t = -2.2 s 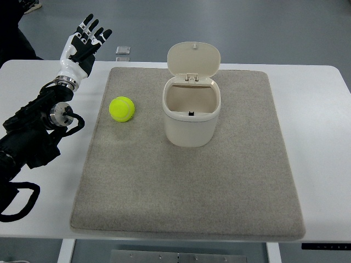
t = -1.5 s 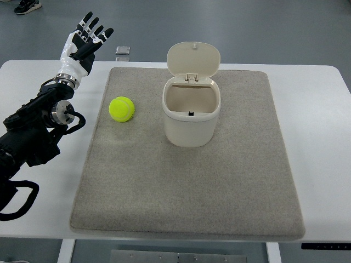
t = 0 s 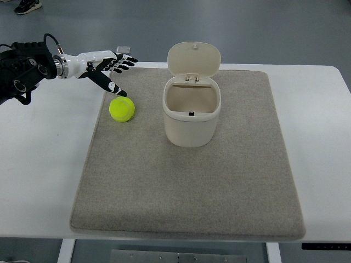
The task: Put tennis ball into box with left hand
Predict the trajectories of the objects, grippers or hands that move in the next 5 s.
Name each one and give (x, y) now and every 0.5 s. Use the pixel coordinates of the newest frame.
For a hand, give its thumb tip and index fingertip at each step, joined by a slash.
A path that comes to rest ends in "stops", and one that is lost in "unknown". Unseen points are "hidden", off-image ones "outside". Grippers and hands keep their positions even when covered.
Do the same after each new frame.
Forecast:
yellow tennis ball: (122, 109) (122, 109) (122, 109) (122, 109) (122, 109) (122, 108) (123, 106) (126, 103) (130, 97) (127, 83) (110, 70)
black and white left robot hand: (126, 95)/(137, 61) (117, 103)/(139, 70) (113, 112)/(138, 82) (114, 121)/(138, 91) (116, 127)/(140, 97) (118, 125)/(141, 94) (119, 121)/(139, 96) (124, 117)/(140, 97) (129, 110)/(143, 91) (128, 97)/(140, 77) (110, 84)/(126, 62)

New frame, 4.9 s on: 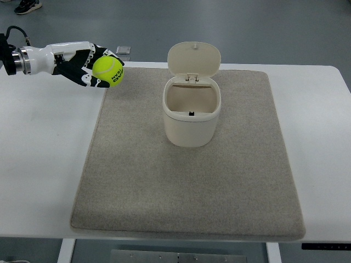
yellow tennis ball: (108, 72) (116, 64) (124, 57) (135, 53) (160, 66) (177, 74) (186, 76) (184, 86) (182, 100) (180, 114) (180, 117)
black and white left robot hand: (109, 85)/(124, 64) (116, 79)/(133, 55) (123, 73)/(142, 46) (134, 70)/(154, 41) (161, 82)/(177, 53) (179, 89)/(193, 60) (188, 90)/(201, 63) (188, 92)/(201, 61) (188, 94)/(202, 58) (188, 97)/(204, 56) (162, 64)/(171, 22)

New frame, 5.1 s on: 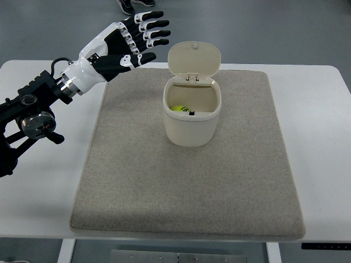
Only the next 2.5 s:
black and white left robot hand: (155, 56)/(163, 14) (124, 24)/(118, 0) (109, 14)/(96, 0) (99, 13)/(82, 2) (96, 15)/(75, 5) (98, 15)/(77, 6)

